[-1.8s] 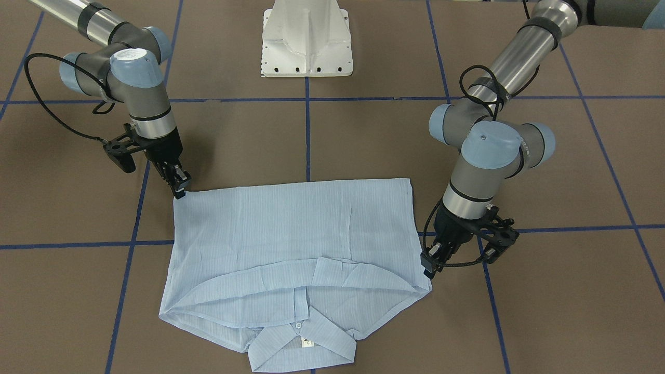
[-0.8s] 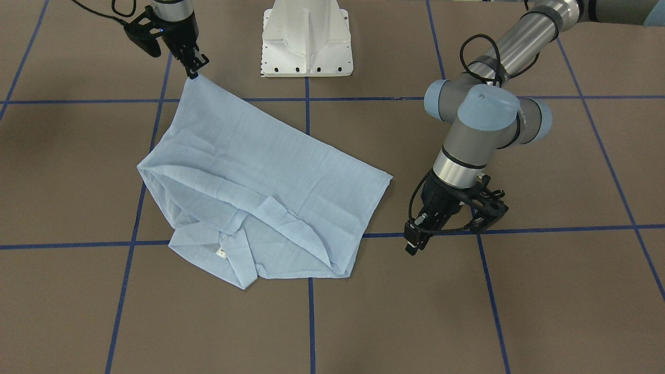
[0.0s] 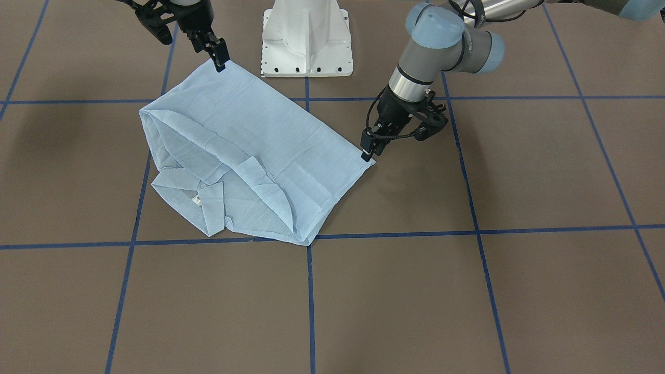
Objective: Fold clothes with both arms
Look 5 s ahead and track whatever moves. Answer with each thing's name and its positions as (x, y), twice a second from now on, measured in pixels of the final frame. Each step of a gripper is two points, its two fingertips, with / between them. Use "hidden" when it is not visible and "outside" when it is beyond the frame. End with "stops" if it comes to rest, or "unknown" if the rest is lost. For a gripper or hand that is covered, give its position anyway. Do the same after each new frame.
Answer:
light blue collared shirt: (250, 159) (250, 159) (250, 159) (250, 159) (255, 161) (267, 167) (281, 179) (299, 198) (317, 216) stops
robot's left gripper: (375, 155)/(365, 160) (376, 153)/(363, 160) (372, 152)/(359, 160) (368, 151)/(356, 158) (366, 153)/(357, 158) (370, 165)/(370, 165) (402, 208)/(402, 208) (405, 288)/(404, 288) (414, 278)/(398, 281) (443, 223)/(424, 224) (457, 185)/(436, 184)
robot's right gripper: (222, 73)/(201, 55) (217, 125)/(192, 105) (217, 141)/(193, 121) (216, 142)/(191, 123) (215, 143)/(191, 124) (216, 143)/(191, 123) (217, 144)/(192, 125) (219, 147)/(194, 129) (234, 151)/(208, 134) (273, 131)/(239, 125) (290, 127)/(257, 134)

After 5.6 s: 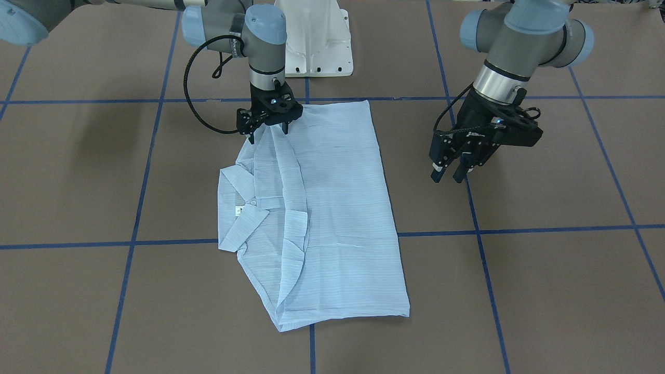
robot's left gripper: (456, 181)/(435, 181) (455, 181)/(434, 180) (454, 180)/(433, 179) (449, 171)/(428, 169) stops
robot's right gripper: (284, 135)/(253, 144) (255, 137)/(223, 146) (238, 132)/(205, 140) (263, 127)/(228, 130) (286, 119)/(258, 110) (282, 126)/(261, 112) (276, 129)/(257, 115) (274, 128)/(257, 115) (275, 126)/(259, 114) stops

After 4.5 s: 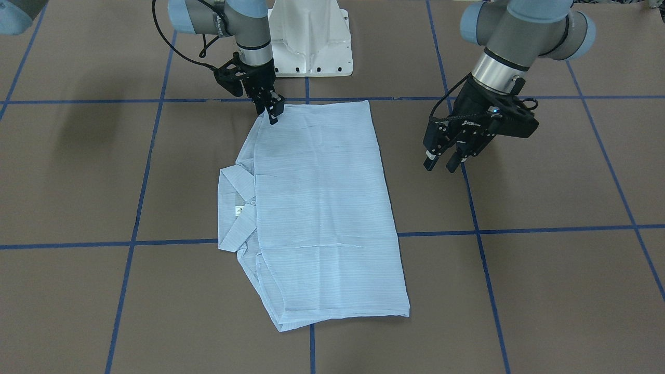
robot's left gripper: (449, 171)/(427, 169) (448, 170)/(427, 169) (447, 170)/(426, 169) (443, 168)/(423, 167) (409, 151)/(393, 154) (378, 128)/(366, 134) (368, 109)/(357, 116) (367, 100)/(356, 107) (366, 100)/(357, 105) stops
robot's right gripper: (274, 125)/(262, 116) (273, 123)/(262, 115) (269, 119)/(265, 116) (267, 116)/(267, 116) (263, 110)/(262, 110) stops

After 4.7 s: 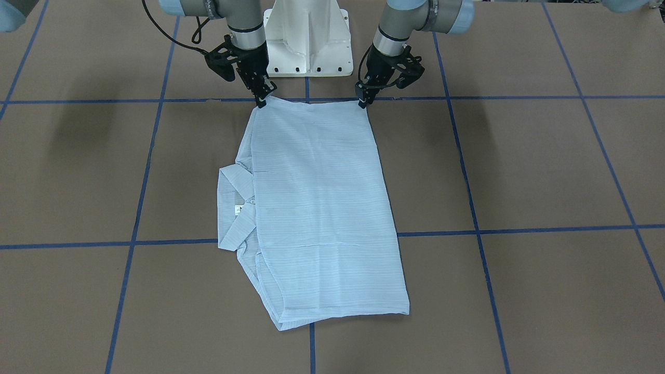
light blue collared shirt: (316, 214) (316, 214) (316, 213) (314, 209) (312, 204) (310, 200) (312, 206) (314, 216) (317, 226) (318, 234) (319, 237)
robot's left gripper: (367, 104)/(361, 108) (362, 104)/(361, 104) (360, 101)/(360, 101) (358, 73)/(358, 73) (364, 59)/(364, 59) (373, 103)/(373, 103) (384, 148)/(384, 148) (392, 205)/(392, 205) (397, 248)/(397, 248) (413, 277)/(412, 277) (431, 271)/(409, 284)
robot's right gripper: (262, 108)/(262, 108) (262, 108)/(262, 108) (262, 106)/(262, 106) (257, 90)/(257, 90) (246, 75)/(246, 75) (254, 106)/(254, 106) (264, 163)/(264, 163) (278, 227)/(278, 227) (284, 266)/(284, 266) (285, 292)/(281, 288) (288, 312)/(260, 291)

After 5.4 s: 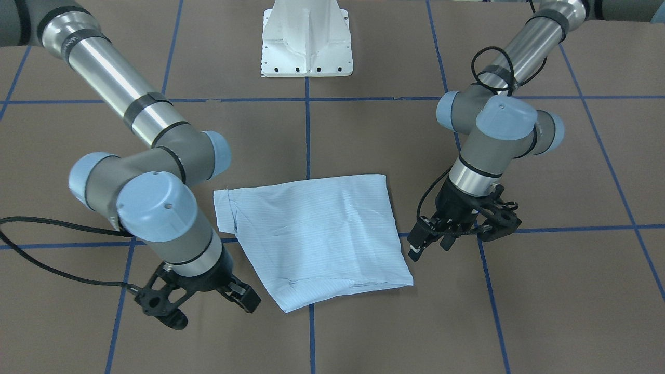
robot's left gripper: (442, 251)/(412, 261) (492, 196)/(452, 192) (610, 158)/(563, 146) outside/(655, 143) outside/(663, 142) outside/(664, 150) outside outside outside stops
robot's right gripper: (254, 309)/(219, 286) (129, 275)/(86, 261) outside outside outside outside outside outside outside outside outside

